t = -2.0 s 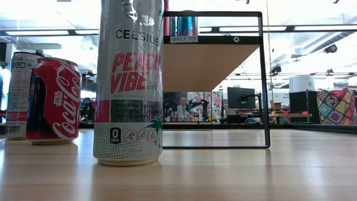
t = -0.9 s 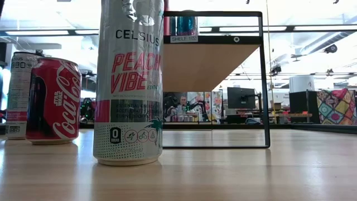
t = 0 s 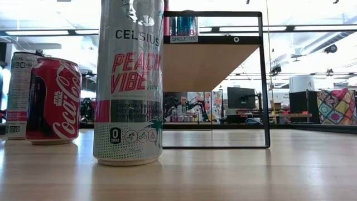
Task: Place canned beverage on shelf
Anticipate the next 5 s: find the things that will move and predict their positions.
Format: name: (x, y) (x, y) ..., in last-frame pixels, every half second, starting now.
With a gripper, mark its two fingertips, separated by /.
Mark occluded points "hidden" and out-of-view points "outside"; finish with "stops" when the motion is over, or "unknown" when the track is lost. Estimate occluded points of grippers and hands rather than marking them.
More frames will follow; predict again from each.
blue and silver Red Bull can: hidden hidden hidden hidden hidden hidden hidden hidden (222, 9) (222, 22) (222, 27)
robot's right gripper: outside outside outside outside outside outside outside outside outside/(210, 4) (207, 10)/(210, 20) (209, 18)/(213, 27)

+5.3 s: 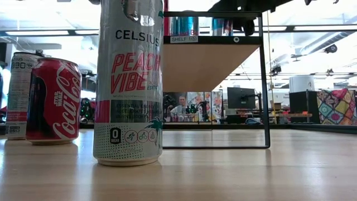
blue and silver Red Bull can: (223, 29) (219, 31) (219, 32) (217, 33) stops
robot's left gripper: outside outside outside outside outside (136, 5)/outside stops
robot's right gripper: (207, 17)/(212, 26) (203, 22)/(208, 30) (203, 23)/(208, 31) (202, 27)/(206, 34) (200, 29)/(205, 35) (199, 27)/(205, 36) (199, 27)/(205, 36) (200, 24)/(206, 33) (199, 22)/(206, 32) (200, 16)/(206, 26) (197, 4)/(202, 15)

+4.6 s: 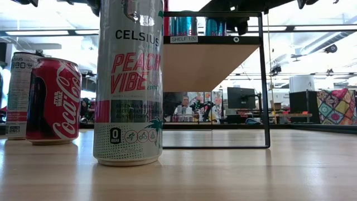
robot's right gripper: (200, 16)/(206, 26) (197, 1)/(202, 12) outside/(212, 7) (232, 14)/(233, 19) (239, 33)/(239, 33) (231, 35)/(231, 35) (227, 34)/(227, 34) (225, 39)/(225, 39) (223, 37)/(223, 37) (225, 33)/(225, 33) (231, 32)/(231, 32)

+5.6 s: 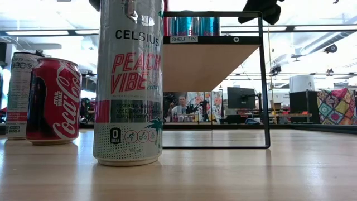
robot's left gripper: outside (129, 8)/outside (105, 29)/(114, 23) (102, 46)/(112, 44) (110, 69)/(119, 69) (112, 83)/(121, 85) (113, 87)/(122, 89) (116, 95)/(125, 97) (116, 93)/(125, 95) (116, 93)/(125, 95) (113, 97)/(122, 100)
robot's right gripper: (241, 22)/(241, 22) (252, 18)/(252, 18) (255, 15)/(255, 15) (254, 15)/(254, 15) (251, 13)/(251, 13) (249, 10)/(249, 10) (249, 10)/(249, 10) (247, 7)/(247, 7) stops

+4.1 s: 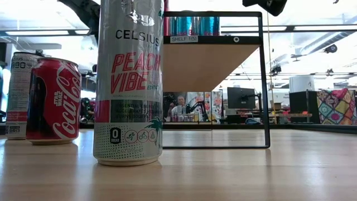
red soda can: hidden hidden hidden hidden hidden hidden hidden (85, 121) (73, 123) stops
robot's left gripper: (116, 93)/(125, 95) (115, 93)/(124, 96) (113, 98)/(123, 101) (111, 105)/(120, 109) (111, 102)/(119, 105) (111, 61)/(120, 61) (112, 21)/(116, 16) (110, 53)/(114, 52) (109, 65)/(108, 62) (106, 53)/(103, 49) (101, 51)/(98, 43)
robot's right gripper: (245, 5)/(245, 6) (245, 5)/(245, 6) (245, 5)/(245, 5) (244, 3)/(244, 4) (243, 3)/(243, 3) (243, 3)/(243, 3) outside outside outside outside outside

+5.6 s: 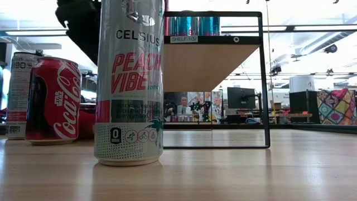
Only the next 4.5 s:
red Star Wars Coca-Cola can: (54, 101) (53, 101) (41, 100) (36, 100) (31, 99) (31, 99) (31, 98) (31, 98) (31, 98) (36, 99)
robot's left gripper: (114, 76)/(108, 70) (111, 91)/(105, 90) (103, 96)/(97, 96) (100, 92)/(94, 91) (91, 96)/(84, 96) (102, 96)/(94, 95) (102, 98)/(96, 96) (102, 98)/(95, 97) (100, 101)/(94, 100) (105, 92)/(99, 91)

